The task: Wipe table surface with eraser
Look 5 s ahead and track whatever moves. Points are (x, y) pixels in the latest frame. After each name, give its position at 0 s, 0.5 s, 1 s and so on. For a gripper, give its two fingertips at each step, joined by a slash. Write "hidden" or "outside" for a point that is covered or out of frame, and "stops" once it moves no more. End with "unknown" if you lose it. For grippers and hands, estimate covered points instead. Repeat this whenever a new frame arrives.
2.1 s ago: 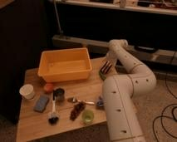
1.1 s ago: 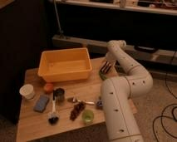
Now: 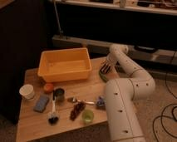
green chili pepper: (103, 77) (103, 77) (103, 77) (101, 78) (99, 81) (100, 84) (101, 86) stops
small pale eraser: (103, 73) (104, 73) (103, 74) (101, 75) (101, 79) (104, 84) (107, 86) (109, 86) (106, 83) (102, 83) (100, 88)
robot's right gripper: (101, 63)/(111, 69) (100, 63)/(110, 68) (102, 65)/(108, 67) (104, 66)/(105, 66) (103, 71)/(104, 71) (106, 75)/(107, 75) (109, 76)/(110, 77) (111, 78)/(112, 78) (110, 73)/(110, 74) (101, 72)/(102, 73) (100, 78)/(101, 78)

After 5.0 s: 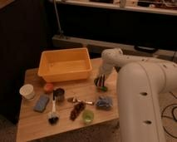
small pale eraser: (100, 88) (106, 92) (112, 90) (116, 91) (115, 87) (110, 80) (107, 77) (106, 79) (105, 81) (104, 88) (105, 90)
robot's right gripper: (100, 78)/(101, 78) (106, 83)/(107, 83) (112, 80)/(113, 80) (119, 81)/(120, 81) (118, 77)/(119, 77) (112, 72)/(113, 72) (110, 70)/(110, 70) (110, 70)/(110, 70) (106, 72)/(107, 72) (103, 78)/(104, 78) (107, 79)/(108, 79)

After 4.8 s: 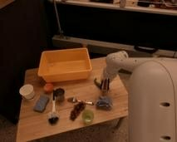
small pale eraser: (104, 92) (107, 88) (109, 84) (103, 85) (107, 90) (113, 89) (111, 86) (108, 87) (109, 89) (115, 92) (113, 87)
robot's right gripper: (105, 80)/(106, 80) (112, 77)/(113, 77) (111, 74)/(112, 74) (102, 75)/(103, 75) (106, 79)/(107, 79) (114, 80)/(115, 80) (114, 76)/(114, 76) (107, 77)/(108, 77) (107, 79)/(108, 79) (115, 81)/(116, 82) (115, 78)/(116, 78)

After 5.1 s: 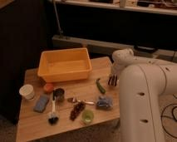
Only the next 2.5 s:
small pale eraser: (112, 86) (104, 86) (101, 92) (108, 95) (109, 90) (110, 86)
robot's right gripper: (113, 77)/(114, 77) (104, 76)/(105, 76) (101, 81)/(102, 81) (107, 84)/(108, 84) (115, 80)/(116, 80) (115, 75)/(116, 76)

